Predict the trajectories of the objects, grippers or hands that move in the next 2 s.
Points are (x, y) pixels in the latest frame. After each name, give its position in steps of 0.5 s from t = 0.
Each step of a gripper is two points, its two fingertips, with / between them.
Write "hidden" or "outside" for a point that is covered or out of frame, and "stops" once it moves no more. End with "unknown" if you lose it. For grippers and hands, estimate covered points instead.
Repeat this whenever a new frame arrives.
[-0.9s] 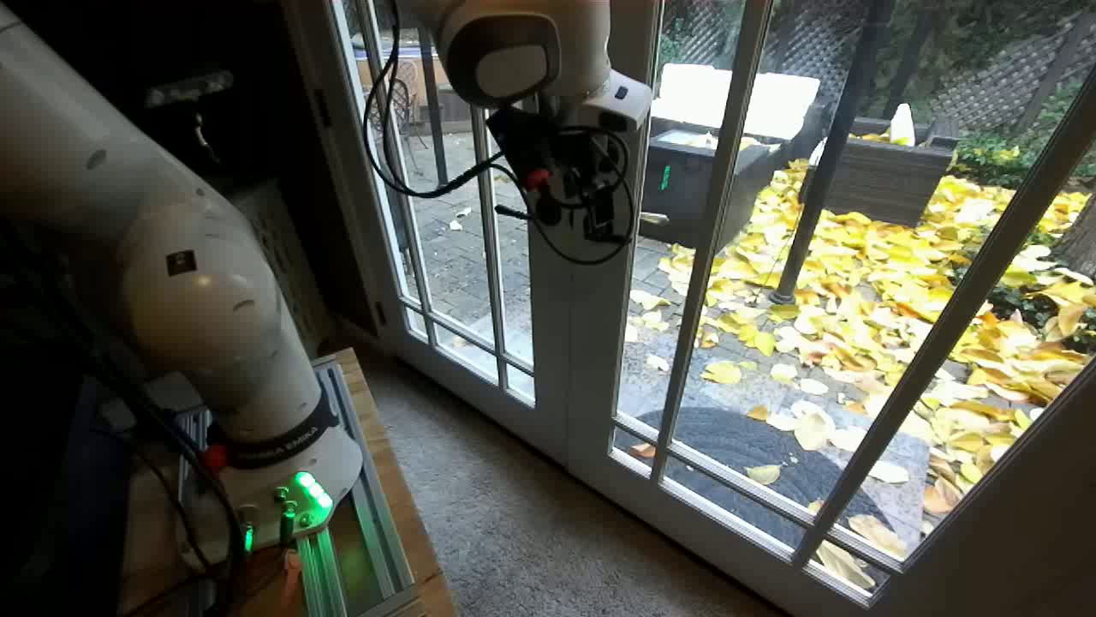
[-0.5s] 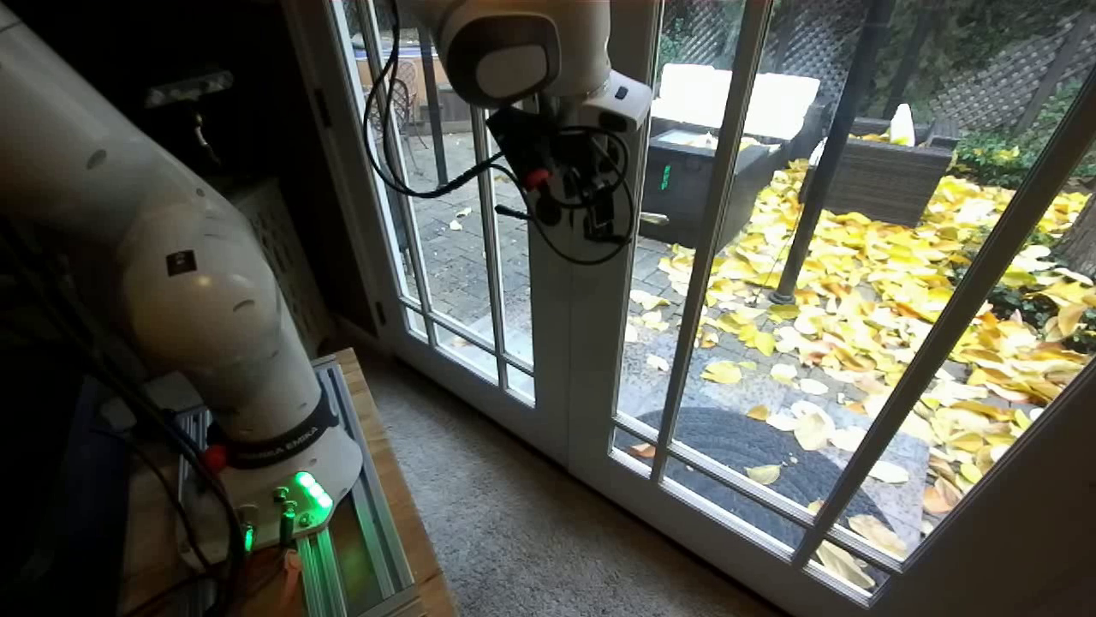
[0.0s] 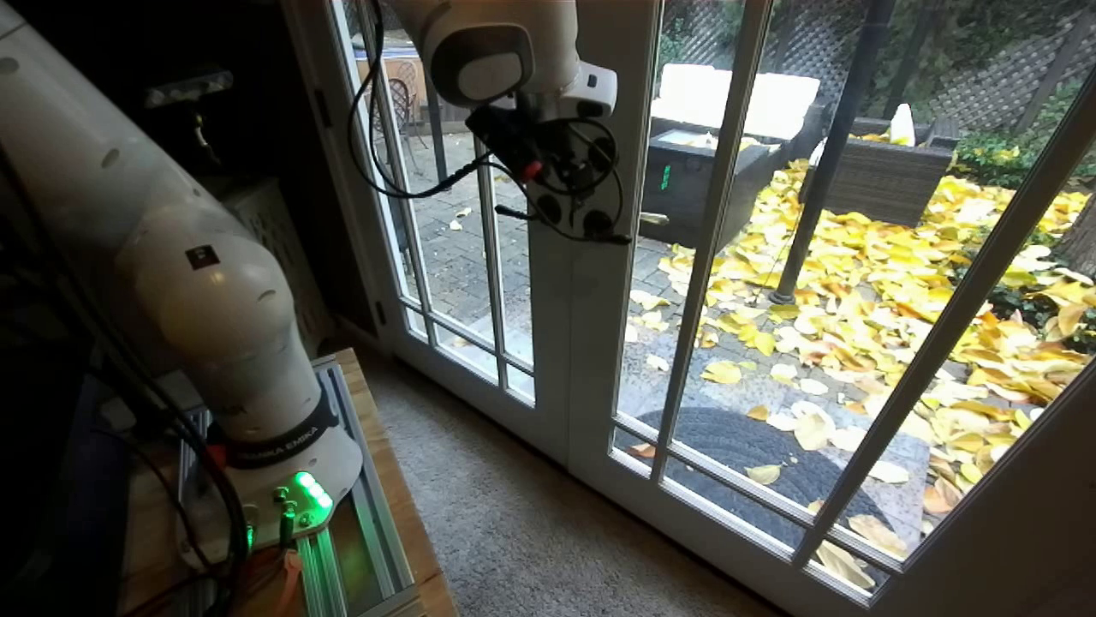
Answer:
gripper: (580, 206)/(548, 177) (570, 197)/(551, 183) (561, 188)/(560, 187) (572, 204)/(571, 203) (574, 212)/(573, 211)

